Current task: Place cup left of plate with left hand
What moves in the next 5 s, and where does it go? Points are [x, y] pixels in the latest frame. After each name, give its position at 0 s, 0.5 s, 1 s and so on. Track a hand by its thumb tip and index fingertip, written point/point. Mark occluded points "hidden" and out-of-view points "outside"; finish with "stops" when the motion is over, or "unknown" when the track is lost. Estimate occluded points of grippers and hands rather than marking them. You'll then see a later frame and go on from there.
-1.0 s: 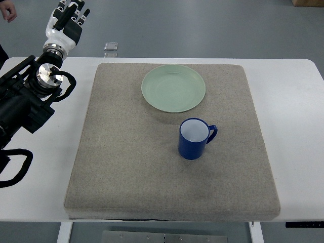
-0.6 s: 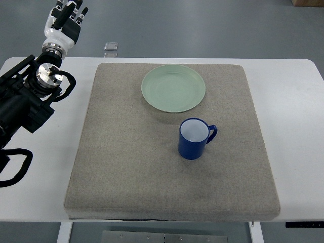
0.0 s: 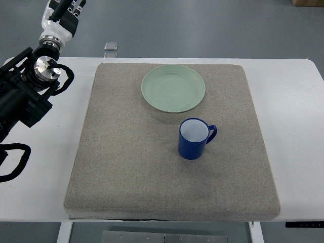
black and white robot hand: [73, 0]/[61, 0] [100, 2]/[89, 0] [135, 54]/[142, 22] [145, 85]/[157, 48] [151, 110]/[165, 74] [156, 134]/[174, 99] [165, 139]/[182, 104] [173, 144]/[191, 109] [181, 149]/[200, 114] [185, 149]/[203, 115] [189, 152]/[207, 118]

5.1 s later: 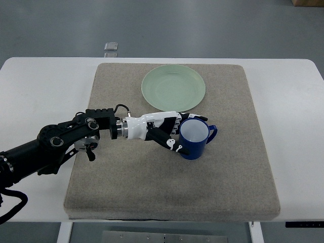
blue mug with white interior: [194, 139] [193, 145] [192, 132] [167, 92] [126, 72] [117, 84] [113, 89] [110, 85] stops
black and white robot hand: [189, 153]/[208, 119] [192, 150]/[204, 126] [192, 137]/[202, 112] [171, 96]/[170, 72] [132, 76]/[126, 52] [123, 88]/[117, 65] [119, 93]/[113, 70] [116, 88]/[105, 57] [109, 73]/[94, 39] [86, 23]/[64, 0] [68, 4]/[53, 0]

